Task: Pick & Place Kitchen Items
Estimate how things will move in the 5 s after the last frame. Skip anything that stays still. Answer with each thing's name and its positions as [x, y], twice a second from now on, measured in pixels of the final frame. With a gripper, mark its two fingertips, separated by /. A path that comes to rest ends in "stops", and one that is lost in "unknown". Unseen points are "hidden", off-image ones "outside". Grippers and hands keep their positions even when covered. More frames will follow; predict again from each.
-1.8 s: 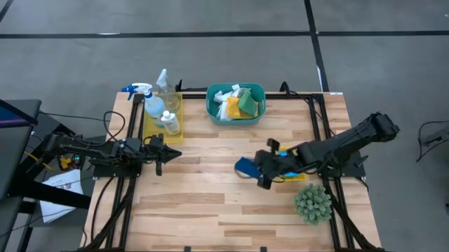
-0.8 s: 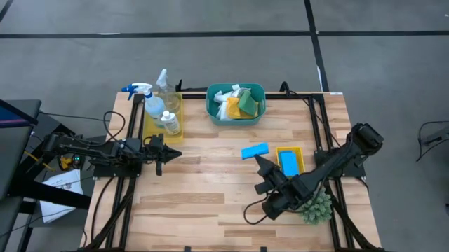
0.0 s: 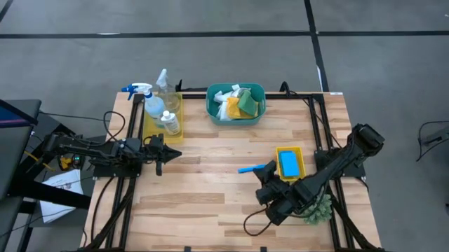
blue sponge with dark scrub side: [252, 169] [270, 166] [281, 165] [284, 159] [286, 158] [286, 159] [286, 160] stops
robot's right gripper: [254, 169]/[254, 169] [275, 163]/[275, 163] [287, 162]/[287, 162] [290, 156]/[290, 156] [292, 155]/[292, 155] [294, 156]/[294, 156] [294, 156]/[294, 156] [293, 160]/[293, 160] stops

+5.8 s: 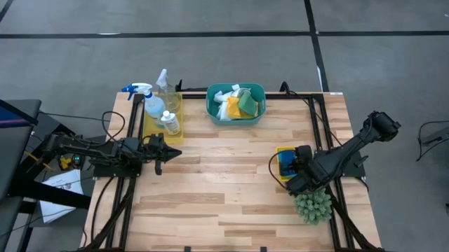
robot's right gripper: [295, 161]/[295, 161] [296, 160]/[296, 160] [294, 160]/[294, 160] [294, 161]/[294, 161] [295, 163]/[296, 162] [295, 162]/[301, 160] [276, 166]/[282, 160] [242, 163]/[243, 161] [249, 168]/[249, 168] [269, 167]/[269, 167] [272, 164]/[272, 164]

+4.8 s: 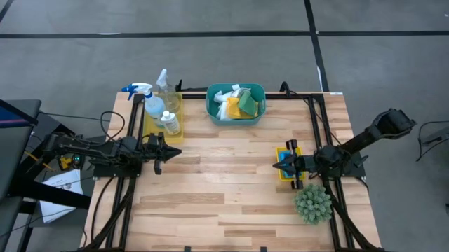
robot's left gripper: [182, 152]/[182, 152] [182, 152]/[182, 152] [182, 152]/[182, 152] [182, 152]/[182, 152] [182, 152]/[182, 152] [182, 152]/[182, 152] [182, 152]/[182, 152] [176, 153]/[176, 153] [174, 151]/[174, 151] [172, 149]/[172, 149] [171, 148]/[171, 148]
robot's right gripper: [273, 166]/[273, 166] [273, 160]/[273, 160] [279, 155]/[279, 155] [281, 151]/[281, 151] stops

